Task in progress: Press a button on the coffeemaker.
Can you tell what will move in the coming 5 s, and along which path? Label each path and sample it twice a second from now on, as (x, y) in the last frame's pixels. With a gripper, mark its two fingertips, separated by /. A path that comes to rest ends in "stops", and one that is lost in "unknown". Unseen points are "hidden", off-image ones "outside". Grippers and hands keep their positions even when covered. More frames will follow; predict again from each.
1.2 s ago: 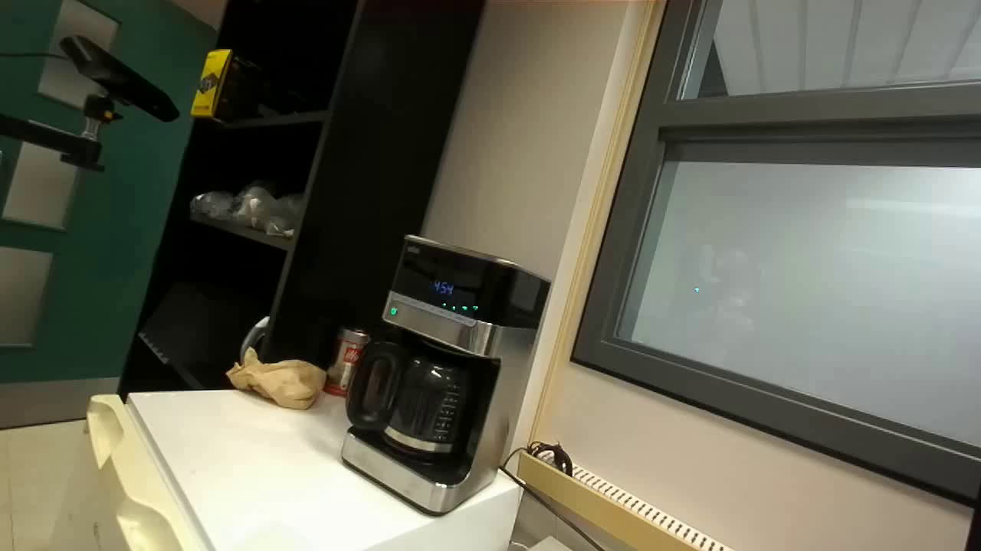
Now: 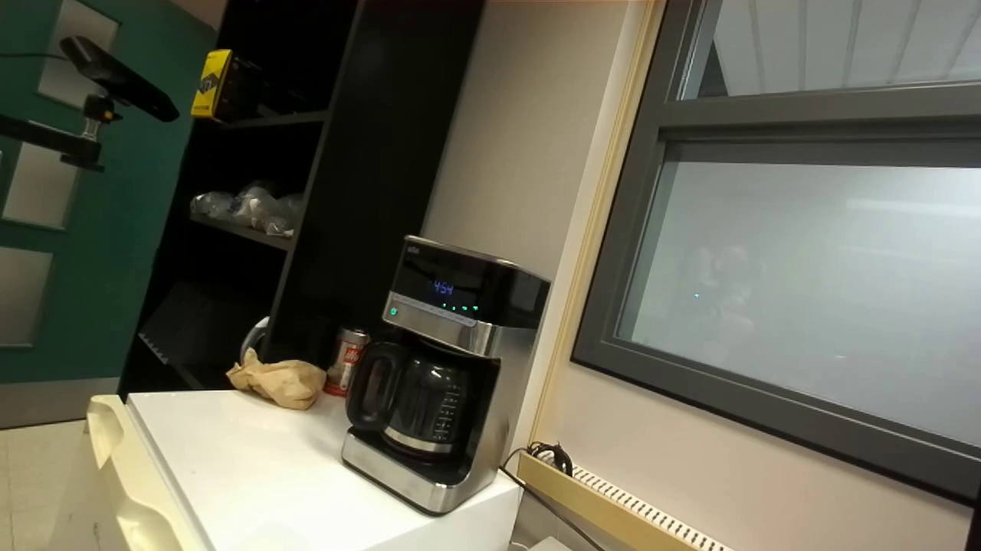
gripper: outside outside (166, 193)/(114, 197) (311, 261)/(309, 261) (388, 303)/(386, 304) (429, 316)/(428, 316) (440, 319)/(439, 319) (448, 320)/(447, 321) (459, 325)/(458, 325) stops

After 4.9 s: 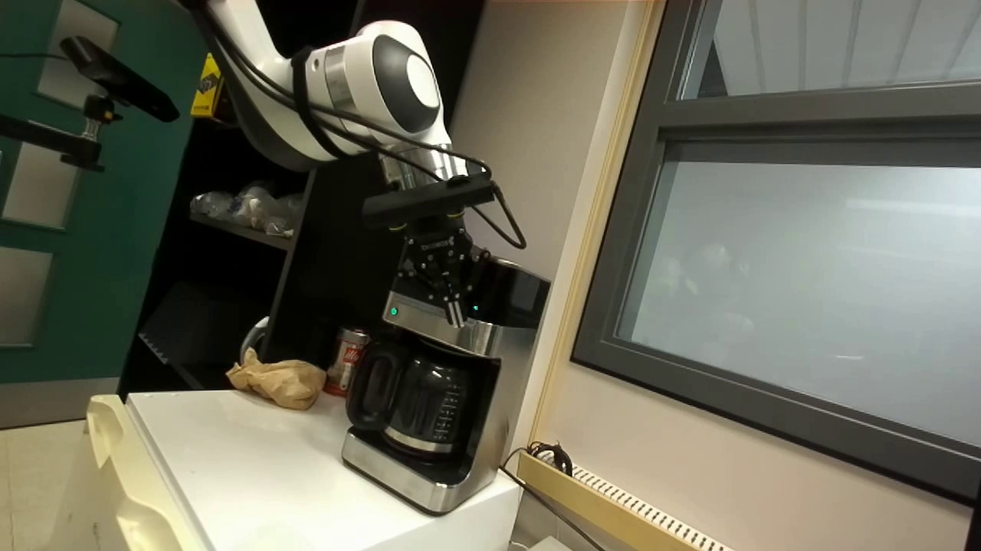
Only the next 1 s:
gripper: (461, 325)/(460, 325) (446, 328)/(445, 328) (413, 319)/(412, 319)

